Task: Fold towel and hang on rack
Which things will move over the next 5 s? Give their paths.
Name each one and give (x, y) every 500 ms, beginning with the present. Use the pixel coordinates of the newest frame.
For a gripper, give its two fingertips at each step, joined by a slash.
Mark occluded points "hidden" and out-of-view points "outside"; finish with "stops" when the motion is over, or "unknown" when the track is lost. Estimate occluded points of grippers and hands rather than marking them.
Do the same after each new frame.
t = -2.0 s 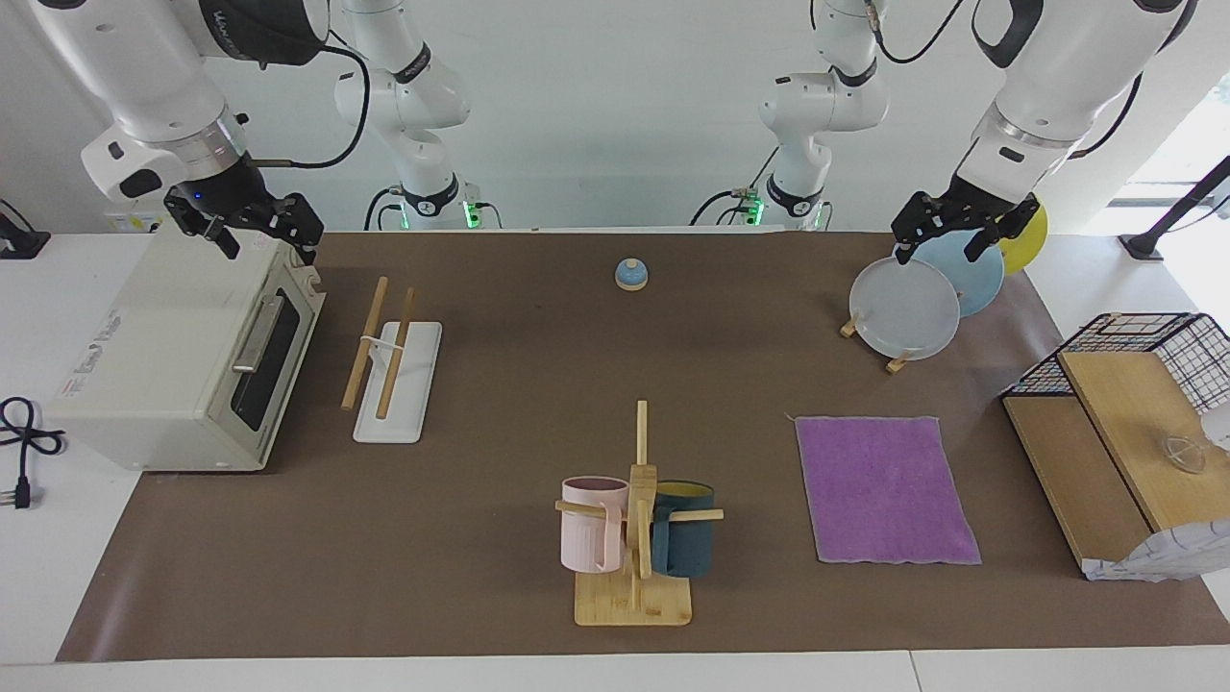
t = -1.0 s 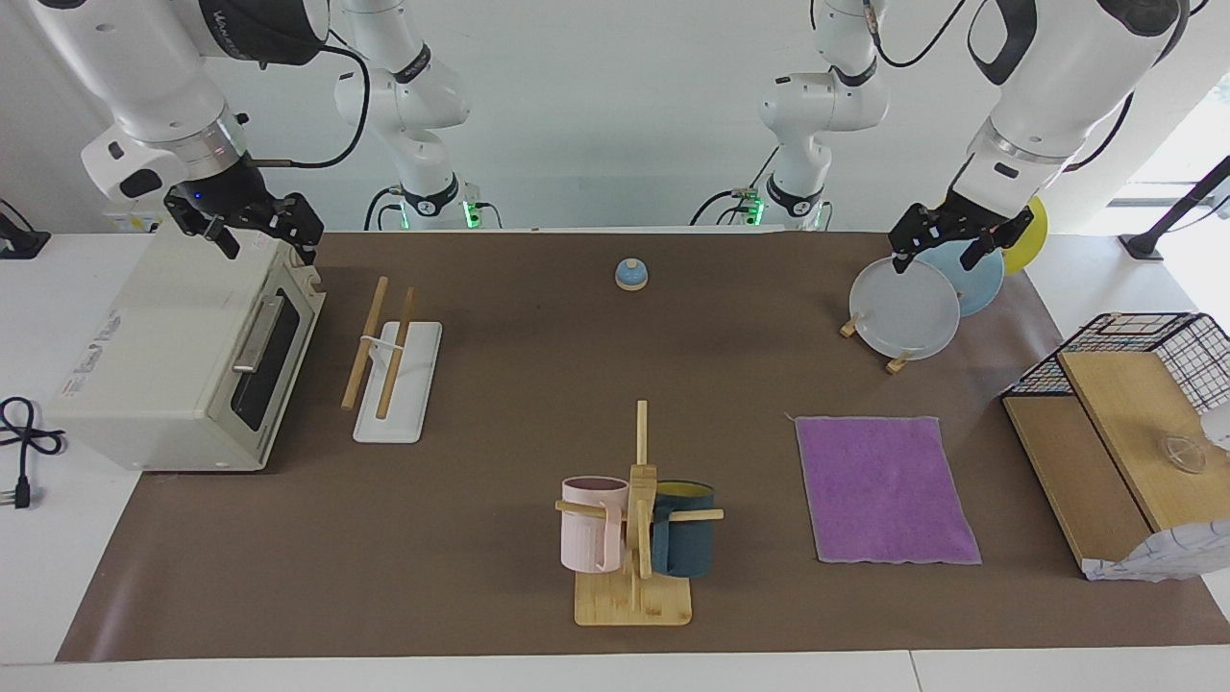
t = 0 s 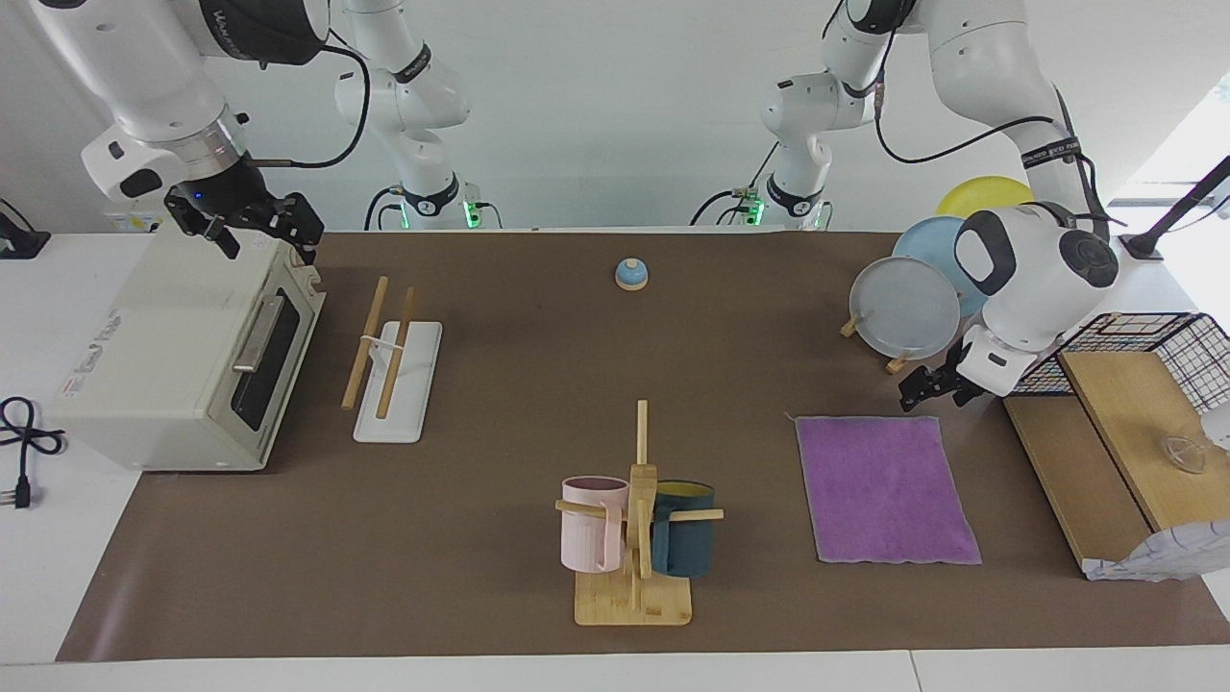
purple and gray towel: (884, 488) (884, 488) (884, 488) (884, 488) (884, 488) (884, 488) (884, 491) (881, 491) (866, 485) (829, 473) (816, 471)
robot's left gripper: (909, 408)/(958, 402) (912, 429)/(958, 425) (904, 429)/(946, 425) (909, 428)/(945, 424) (915, 430)/(936, 427) (916, 429)/(935, 428) (931, 432)/(932, 432) (924, 432)/(925, 432) (868, 409)/(869, 409) (781, 401)/(782, 402) (782, 404)/(783, 405)

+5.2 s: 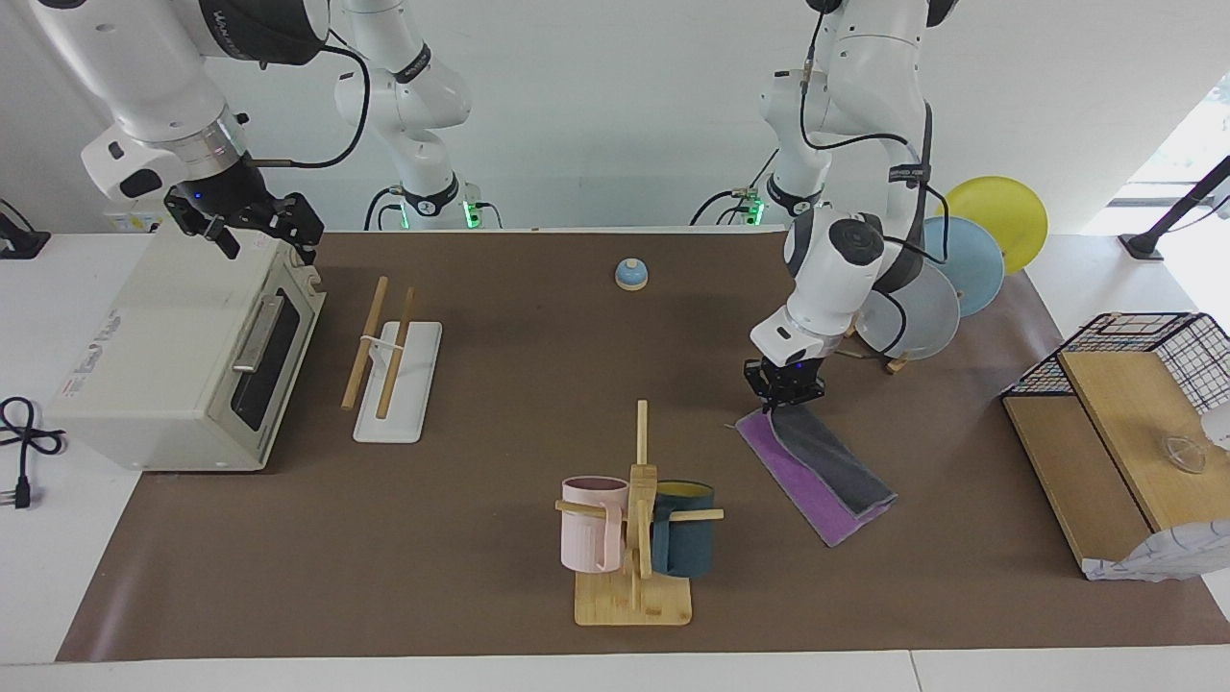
purple and gray towel: (815, 473) (811, 473) (809, 468) (809, 467) (809, 467) (809, 467) (809, 467) (800, 439) (755, 385) (698, 325) (600, 271)
robot's left gripper: (767, 413)/(768, 414) (753, 417)/(779, 422) (807, 412)/(858, 415) (803, 413)/(843, 409) (792, 418)/(827, 414) (788, 424)/(806, 421) (795, 423)/(796, 423) (786, 405)/(787, 405) (773, 367)/(774, 366) (715, 303)/(715, 302) (610, 240)/(610, 239)
robot's right gripper: (236, 252)/(307, 258) (236, 252)/(307, 258) (236, 252)/(307, 258) (236, 252)/(307, 258) (236, 252)/(307, 258) (236, 252)/(307, 258) (236, 252)/(307, 258) (236, 252)/(307, 258) (236, 252)/(307, 258) (245, 253)/(317, 258) (341, 261)/(398, 260)

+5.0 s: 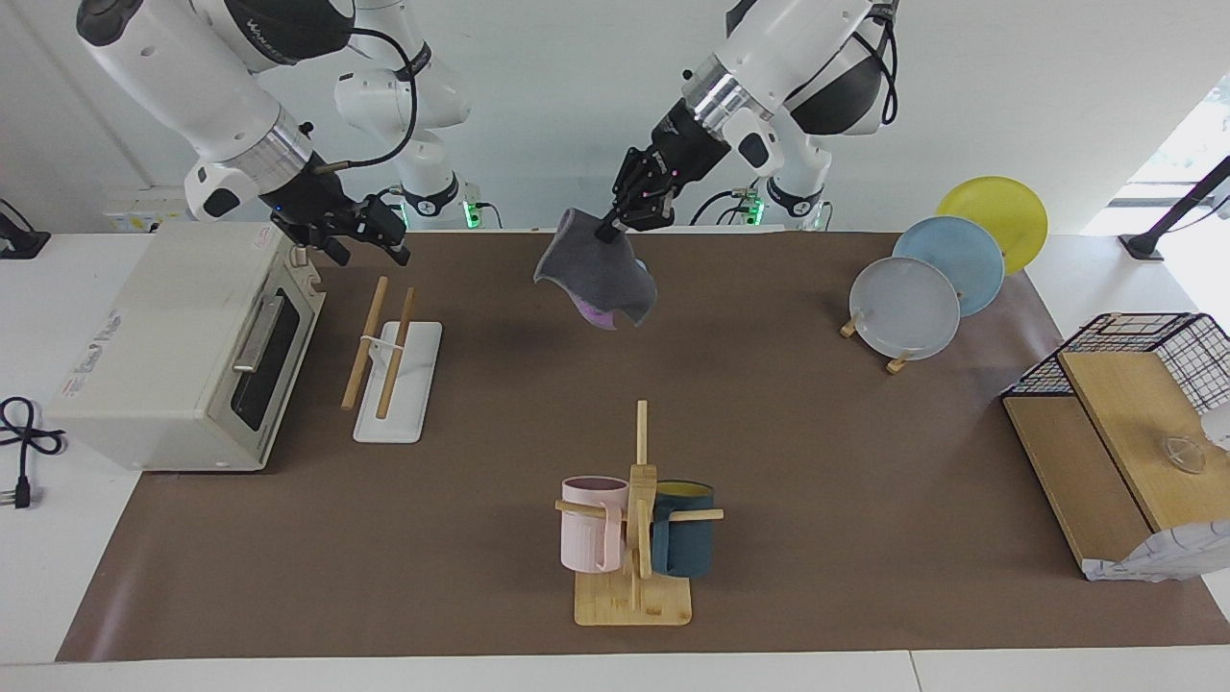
purple and gray towel: (596, 269) (562, 256) (539, 248) (538, 246) (537, 245) (537, 247) (531, 264) (511, 307) (495, 323) (448, 332) (421, 339)
robot's left gripper: (607, 239)/(607, 238) (552, 223)/(552, 223) (542, 213)/(541, 212) (535, 209)/(534, 208) (535, 208)/(534, 207) (535, 208)/(534, 207) (541, 218)/(533, 204) (597, 257)/(577, 219) (723, 317)/(716, 284) (806, 322)/(827, 300) (861, 292)/(916, 280)
robot's right gripper: (345, 260)/(401, 260) (426, 221)/(457, 239) (473, 215)/(492, 245) (493, 219)/(507, 251) (510, 232)/(517, 248) (522, 236)/(523, 237) (523, 236)/(523, 237) (505, 262)/(506, 263) (486, 288)/(487, 288) (436, 303)/(437, 304) (387, 315)/(389, 315)

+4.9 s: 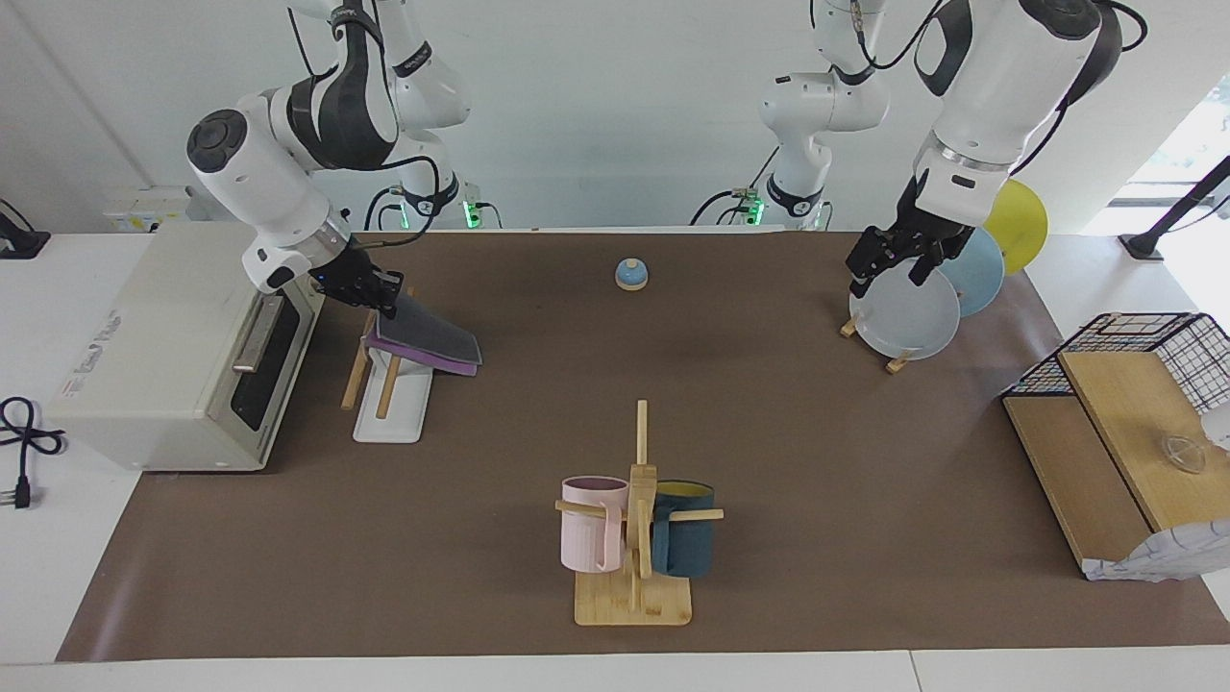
purple and gray towel: (423, 338) (404, 340) (385, 339) (378, 338) (388, 343) stops
robot's left gripper: (858, 295)/(911, 282) (861, 277)/(924, 276) (862, 278)/(924, 276) (864, 275)/(927, 273) (864, 275)/(927, 273) (872, 276)/(934, 273) (876, 276)/(938, 273) (876, 276)/(938, 273) (882, 277)/(944, 274) (891, 277)/(953, 276) (892, 277)/(954, 276)
robot's right gripper: (392, 314)/(394, 314) (360, 321)/(362, 321) (338, 321)/(340, 321) (324, 321)/(325, 321) (319, 322)/(333, 319) (289, 320)/(349, 310) (266, 281)/(331, 272) (236, 252)/(307, 248) stops

